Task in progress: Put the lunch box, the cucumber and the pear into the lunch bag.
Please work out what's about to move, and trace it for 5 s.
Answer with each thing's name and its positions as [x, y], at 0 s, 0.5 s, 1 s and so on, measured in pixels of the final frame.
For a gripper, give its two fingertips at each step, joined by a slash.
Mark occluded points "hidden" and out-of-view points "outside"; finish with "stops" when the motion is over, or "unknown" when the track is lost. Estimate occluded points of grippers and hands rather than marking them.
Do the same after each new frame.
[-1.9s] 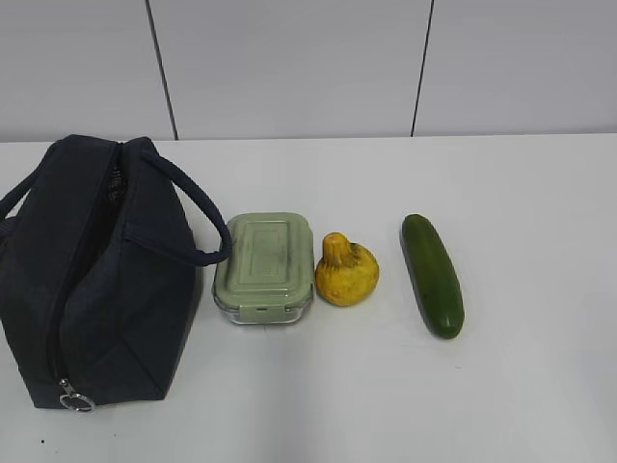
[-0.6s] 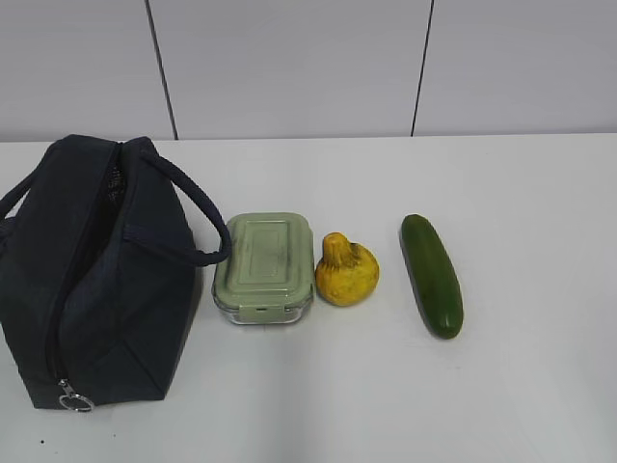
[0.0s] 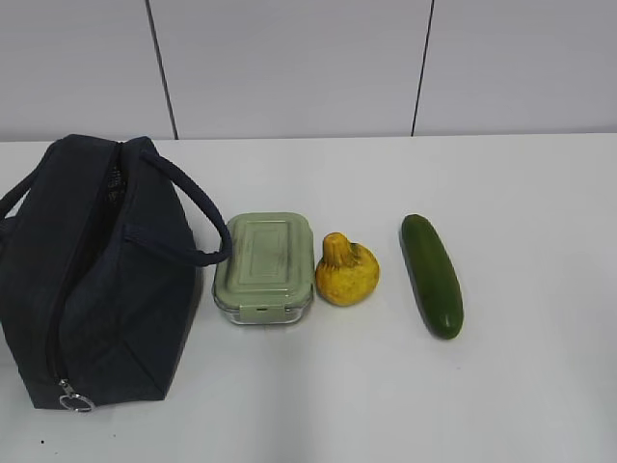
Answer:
green cucumber: [433, 276] [433, 276] [433, 276] [433, 276] [433, 276] [426, 260] [407, 215] [266, 149] [112, 122] [80, 170] [83, 201]
robot's left gripper: outside [17, 151]/[43, 150] [10, 148]/[36, 146] outside/[13, 151] outside/[13, 152] outside/[13, 152] outside/[13, 153] outside/[5, 157] outside outside outside
robot's right gripper: outside outside [556, 216]/[600, 214] [451, 230]/[487, 223] [424, 251]/[458, 245] [406, 279]/[448, 274] [406, 267]/[439, 263] [250, 143]/[287, 138] [79, 130]/[130, 129] [28, 179]/[78, 174] [60, 197]/[112, 183]

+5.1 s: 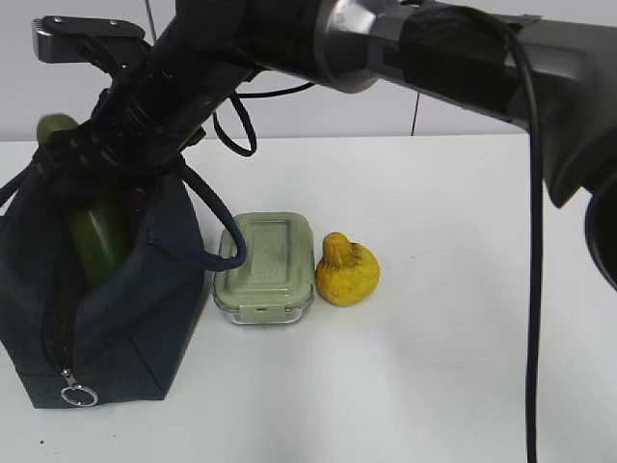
yellow pear: [347, 271] [347, 271] [347, 271] [347, 271] [347, 271] [347, 271] [347, 271] [347, 271] [347, 257] [223, 106] [64, 156]
robot's left gripper: outside outside outside/[7, 207] [6, 251]/[27, 249] [17, 246]/[19, 246] stops
robot's right gripper: [57, 198]/[113, 182] [63, 173]/[121, 153] [135, 119]/[190, 94] [156, 111]/[209, 85] [251, 23]/[305, 8] [381, 217]/[424, 205] [335, 243]/[374, 225] [314, 254]/[349, 231] [336, 242]/[348, 233] [228, 77]/[244, 74] [76, 128]/[95, 121]

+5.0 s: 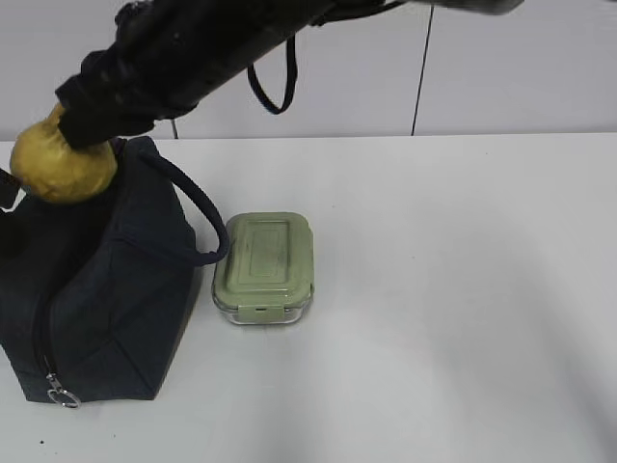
dark blue lunch bag: [96, 269] [96, 269] [96, 269] [96, 269] [96, 269] [96, 269] [96, 269] [96, 269] [97, 270] [104, 275] [108, 274]
green-lidded lunch box: [263, 267] [263, 267] [263, 267] [263, 267] [266, 260] [286, 215] [277, 156] [129, 47] [71, 106] [117, 204] [140, 229]
yellow pear: [64, 156] hidden hidden hidden hidden hidden hidden hidden hidden [100, 313] [105, 312]
robot's right gripper: [76, 128]/[95, 121] [90, 195]/[125, 176] [267, 177]/[300, 172] [285, 222]/[319, 236] [278, 253]/[310, 270] [277, 257]/[296, 271] [311, 137]/[329, 152] [151, 20]/[181, 37] [74, 90]/[107, 104] [127, 188]/[158, 187] [163, 214]/[191, 207]

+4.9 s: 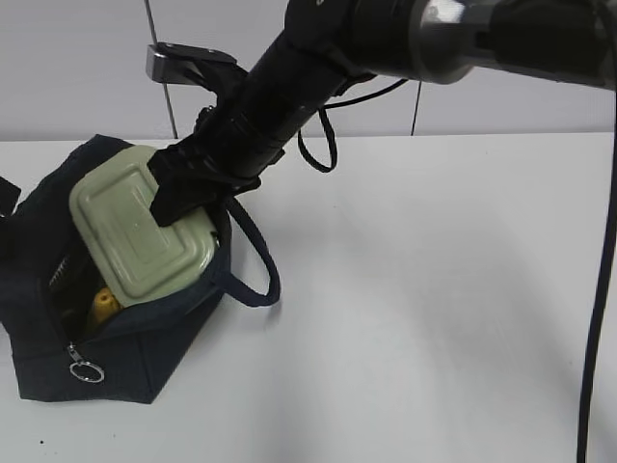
dark blue lunch bag: [108, 274] [107, 274] [105, 273] [106, 272] [107, 271] [113, 269] [143, 257] [184, 238] [250, 246] [261, 254] [262, 255]
green-lidded lunch box: [144, 227] [128, 237] [128, 244] [137, 250] [141, 253] [145, 250] [168, 238] [203, 226] [275, 242] [293, 250] [295, 251]
yellow pear: [108, 311] [94, 315] [85, 315] [85, 315] [87, 315] [87, 315] hidden hidden hidden [232, 294] [232, 294]
robot's left gripper: [12, 249]/[14, 249] [13, 249]/[15, 249] [15, 245]/[16, 245] [17, 244]/[18, 244] [17, 244]/[18, 244] [17, 244]/[18, 244] [45, 229]/[46, 229] [111, 196]/[112, 196] [189, 195]/[190, 195] [180, 192]/[208, 195] [121, 144]/[155, 147]
robot's right gripper: [160, 212]/[189, 205] [169, 231]/[198, 226] [106, 226]/[148, 216] [133, 180]/[175, 167] [175, 197]/[210, 185] [182, 197]/[183, 197] [184, 175]/[184, 175] [243, 136]/[244, 135] [325, 169]/[326, 169] [307, 159]/[342, 145] [286, 211]/[325, 185]

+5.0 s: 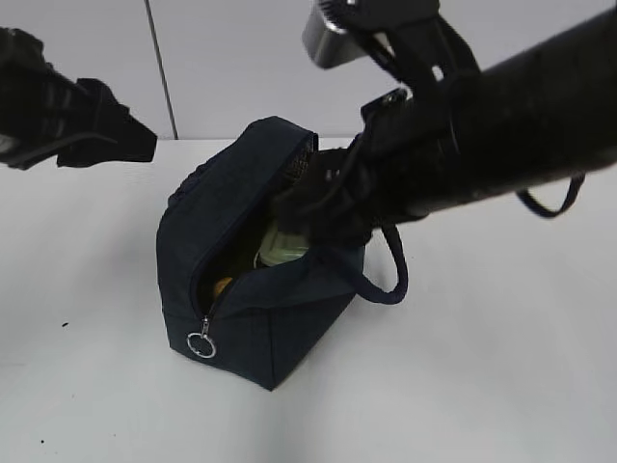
robot's left gripper: [116, 148]/[149, 151] [84, 205]/[118, 210] [83, 210]/[117, 215] [84, 213]/[116, 217] [84, 213]/[115, 218] [84, 213]/[115, 218] [84, 214]/[115, 219] [85, 215]/[115, 220] [75, 233]/[103, 241] [78, 231]/[102, 239] [111, 247]/[137, 274]
robot's right gripper: [275, 223]/[314, 195] [223, 414]/[258, 365] [211, 402]/[240, 364] [218, 368]/[247, 341] [202, 382]/[231, 353] [195, 388]/[221, 361] [183, 377]/[204, 357] [197, 365]/[197, 364] [198, 377]/[199, 377] [214, 285]/[215, 285] [209, 231]/[210, 230]

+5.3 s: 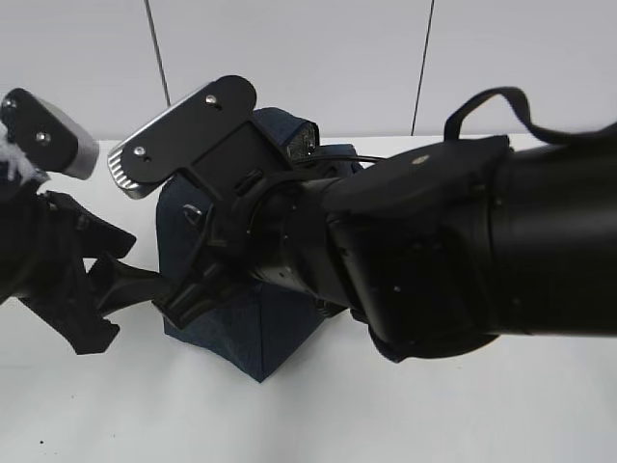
dark blue lunch bag: [261, 246] [261, 246] [267, 251] [271, 258] [268, 258] [267, 258] [266, 258] [260, 262] [248, 261] [226, 239] [229, 259]
robot's left gripper: [140, 253]/[162, 282] [185, 281]/[197, 298] [205, 308]/[205, 308] [201, 315]/[202, 315] [178, 251]/[202, 270] [189, 134]/[217, 143] [241, 172]/[264, 178] [259, 187]/[259, 187] [240, 167]/[240, 167] [217, 134]/[217, 134] [221, 169]/[236, 172]
robot's right gripper: [211, 231]/[211, 230] [211, 231]/[212, 231] [228, 162]/[229, 161] [295, 105]/[295, 105] [287, 104]/[288, 104] [287, 104]/[288, 104] [287, 104]/[287, 104] [302, 116]/[302, 116] [365, 117]/[366, 116] [358, 170]/[358, 170] [355, 116]/[377, 113]

